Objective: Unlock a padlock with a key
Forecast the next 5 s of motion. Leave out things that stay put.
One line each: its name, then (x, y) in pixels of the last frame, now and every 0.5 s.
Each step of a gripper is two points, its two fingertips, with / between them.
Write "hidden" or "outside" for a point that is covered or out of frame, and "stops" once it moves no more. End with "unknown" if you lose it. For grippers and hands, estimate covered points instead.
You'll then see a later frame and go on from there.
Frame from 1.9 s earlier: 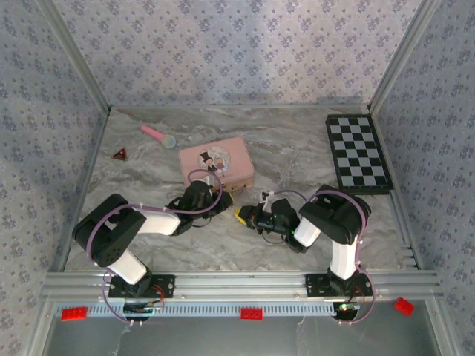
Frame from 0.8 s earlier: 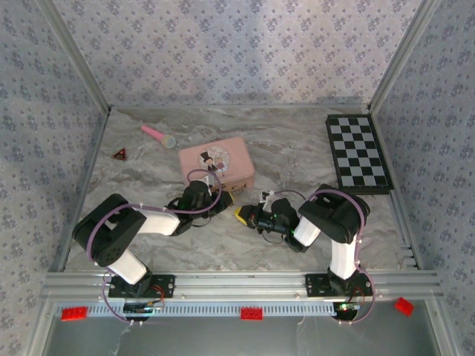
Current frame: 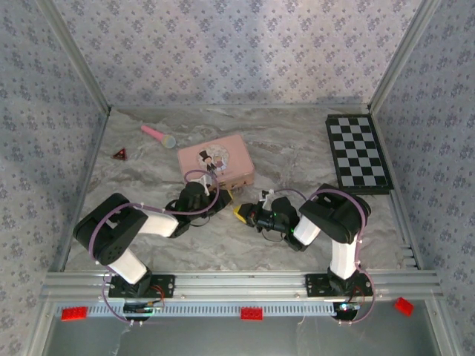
small silver key: (234, 208) (234, 207) (235, 206) (235, 205) (235, 204) (234, 203) (233, 201) (233, 200) (234, 200) (235, 199) (239, 198)
robot's right gripper: (236, 209)/(236, 209) (236, 208)/(236, 208) (237, 206)/(237, 207) (237, 206)/(237, 206) (236, 204)/(236, 204) (236, 203)/(236, 203) (235, 201)/(235, 202) (235, 201)/(235, 201) (234, 200)/(234, 200) (236, 198)/(236, 198) (239, 197)/(239, 197)

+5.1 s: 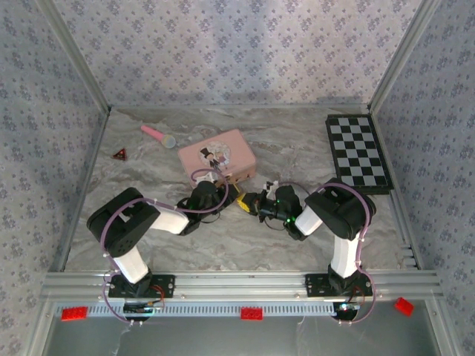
pink tin case: (218, 162) (224, 168) stops
brass padlock: (233, 189) (235, 198) (235, 201) stops
small silver key: (239, 199) (242, 208) (239, 213) (236, 214) (233, 215) (232, 215) (232, 215) (233, 214) (235, 213) stops
robot's left gripper: (237, 188)/(238, 187) (239, 197)/(241, 195) (237, 201)/(239, 199) (233, 201)/(235, 200) (231, 200)/(233, 199) (232, 201)/(234, 199) (232, 201)/(234, 200) (234, 201)/(235, 200) stops
robot's right gripper: (239, 198)/(239, 198) (244, 199)/(246, 206) (250, 198)/(255, 202) (240, 219)/(248, 213) (234, 225)/(241, 216) (234, 222)/(239, 216) (236, 219)/(239, 215) (236, 217)/(239, 214) (237, 215)/(239, 213) (239, 211)/(240, 210) (239, 211)/(240, 210)

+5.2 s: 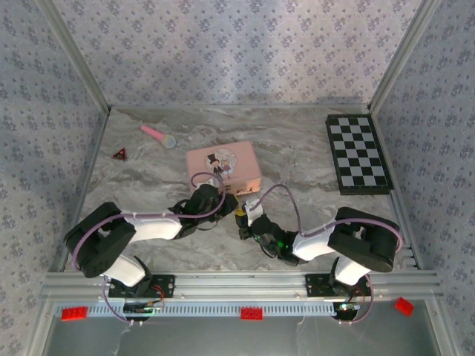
robot's left gripper: (235, 199)/(237, 198) (235, 200)/(237, 198) (235, 200)/(237, 199) (236, 202)/(242, 198) (227, 199)/(235, 193) (226, 200)/(234, 194) (220, 196)/(229, 189) (191, 183)/(203, 177) (180, 186)/(195, 181) (192, 188)/(205, 184) (199, 189)/(212, 185)
robot's right gripper: (239, 210)/(240, 210) (239, 211)/(239, 211) (239, 212)/(239, 212) (242, 212)/(242, 212) (242, 212)/(243, 212) (241, 213)/(242, 213) (243, 213)/(246, 212) (242, 196)/(249, 195) (239, 199)/(247, 200) (231, 197)/(241, 198) (231, 196)/(236, 198)

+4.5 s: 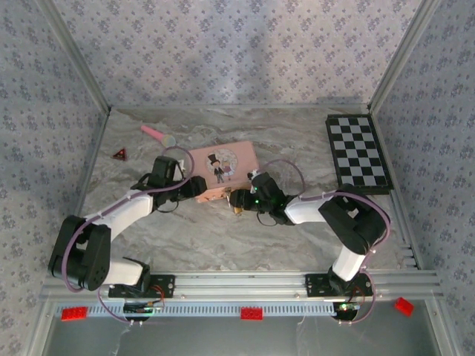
brass padlock: (235, 204) (233, 203) (235, 202) (232, 202) (232, 201) (234, 198) (233, 197) (235, 196) (237, 194) (240, 191) (242, 188)
small silver key: (239, 216) (233, 215) (231, 214) (227, 212) (226, 212) (226, 208) (226, 208) (228, 206) (231, 204) (233, 202) (236, 200)
robot's left gripper: (192, 188)/(205, 184) (199, 189)/(212, 185) (200, 189)/(212, 185) (200, 190)/(213, 185) (200, 190)/(213, 185) (203, 191)/(215, 186) stops
robot's right gripper: (232, 197)/(242, 198) (231, 196)/(236, 198) (237, 205)/(240, 206) (235, 204)/(238, 205) (235, 201)/(239, 203) (236, 198)/(237, 198) (236, 194)/(239, 195) (238, 193)/(238, 193) (242, 193)/(242, 193) (244, 191)/(244, 191) (245, 186)/(246, 186)

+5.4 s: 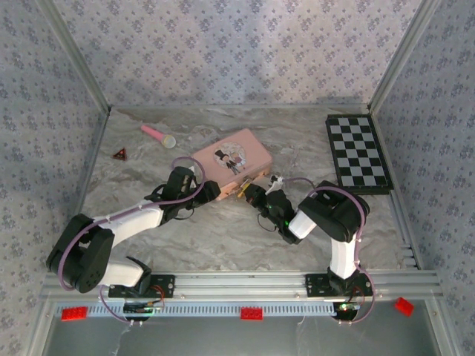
brass padlock: (244, 186) (245, 186) (250, 181) (253, 181) (258, 190) (256, 206) (262, 217) (268, 234) (264, 240) stops
small silver key: (237, 198) (238, 199) (241, 192) (245, 191) (251, 200) (250, 217) (257, 230) (265, 247) (264, 251) stops
robot's left gripper: (206, 192)/(218, 186) (206, 191)/(218, 186) (209, 190)/(221, 184) (211, 188)/(222, 182) (192, 181)/(206, 177) (164, 193)/(180, 188) (159, 196)/(175, 190) (159, 196)/(174, 189) (160, 196)/(175, 189) (158, 197)/(174, 191) (141, 187)/(162, 180)
robot's right gripper: (248, 185)/(248, 185) (250, 186)/(250, 186) (253, 180)/(253, 180) (260, 177)/(260, 177) (264, 185)/(264, 185) (257, 204)/(257, 204) (268, 213)/(268, 213) (271, 231)/(271, 231) (264, 232)/(264, 233) (264, 217)/(272, 217) (298, 174)/(318, 176)

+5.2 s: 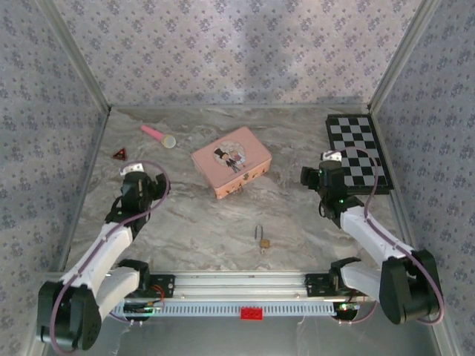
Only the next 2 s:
robot's left gripper: (135, 183)/(159, 175) (129, 172)/(155, 166) (131, 172)/(157, 169) (128, 168)/(154, 164) (130, 174)/(155, 170)
robot's right gripper: (310, 169)/(332, 172) (318, 176)/(341, 176) (323, 171)/(346, 172) (322, 170)/(345, 172) (325, 169)/(351, 172)

